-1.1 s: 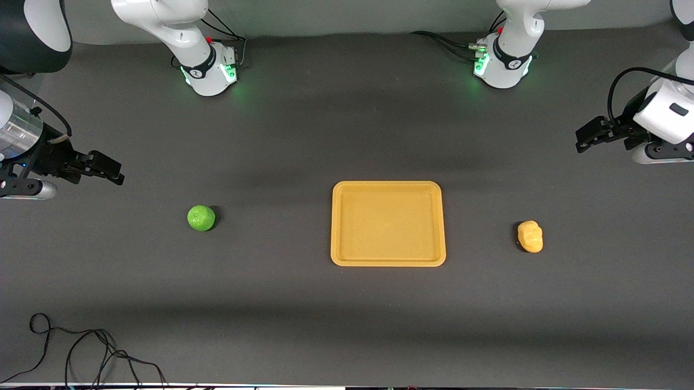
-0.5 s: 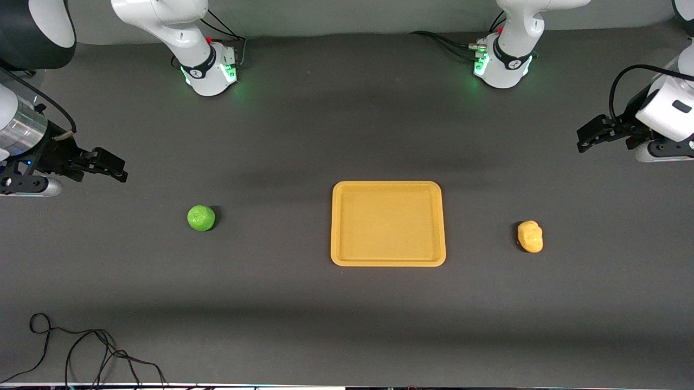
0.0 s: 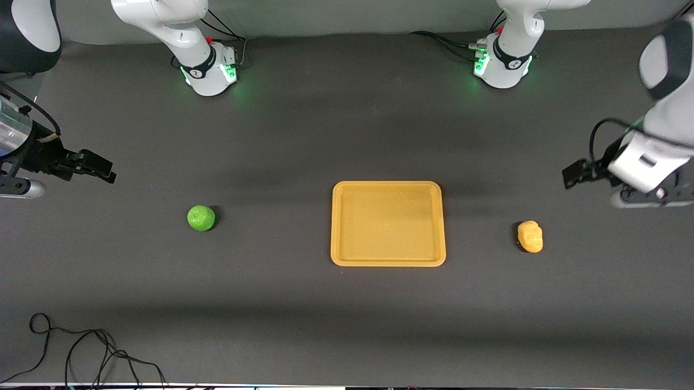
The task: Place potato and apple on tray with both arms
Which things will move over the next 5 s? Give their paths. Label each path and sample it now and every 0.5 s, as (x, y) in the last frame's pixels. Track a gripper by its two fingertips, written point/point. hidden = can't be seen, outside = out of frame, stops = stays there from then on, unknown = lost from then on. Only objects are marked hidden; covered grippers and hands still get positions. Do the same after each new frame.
yellow potato: (530, 236) (530, 236) (530, 236) (531, 236) (533, 234) (500, 222) (453, 208) hidden hidden hidden (424, 218)
robot's left gripper: (568, 185)/(610, 182) (531, 232)/(565, 231) (512, 244)/(542, 244) (515, 241)/(544, 240) (521, 236)/(542, 235) (514, 221)/(536, 220) (441, 211)/(462, 208) (416, 218)/(435, 215) (413, 219)/(432, 216) (412, 223)/(441, 219) (453, 207)/(489, 201)
robot's right gripper: (73, 177)/(112, 179) (71, 177)/(111, 179) (61, 172)/(101, 174) (59, 169)/(100, 172) (73, 176)/(113, 177) (83, 180)/(121, 180) (107, 199)/(142, 198) (145, 213)/(176, 213) (179, 210)/(207, 209) (181, 212)/(208, 211) (190, 217)/(212, 217)

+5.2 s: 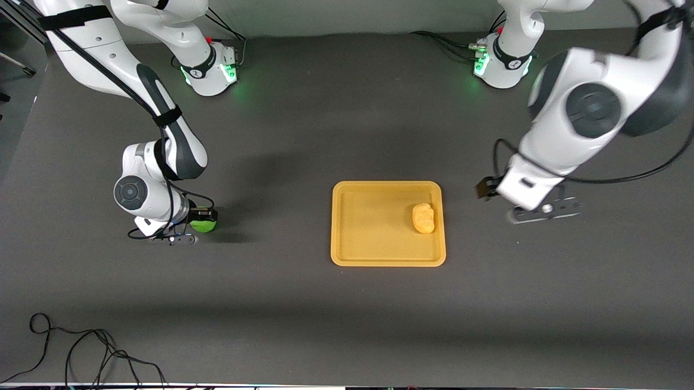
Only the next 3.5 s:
green apple: (203, 219) (255, 220) (336, 221) (367, 226) stops
robot's left gripper: (486, 197)/(525, 191) (555, 161)/(600, 155) (573, 161)/(618, 159) stops
robot's right gripper: (191, 218)/(212, 218) (234, 217)/(256, 220) (331, 212)/(353, 217) (355, 222)/(376, 228) (334, 219)/(363, 226) (233, 218)/(267, 223) (136, 181)/(171, 188) (82, 158)/(120, 161)

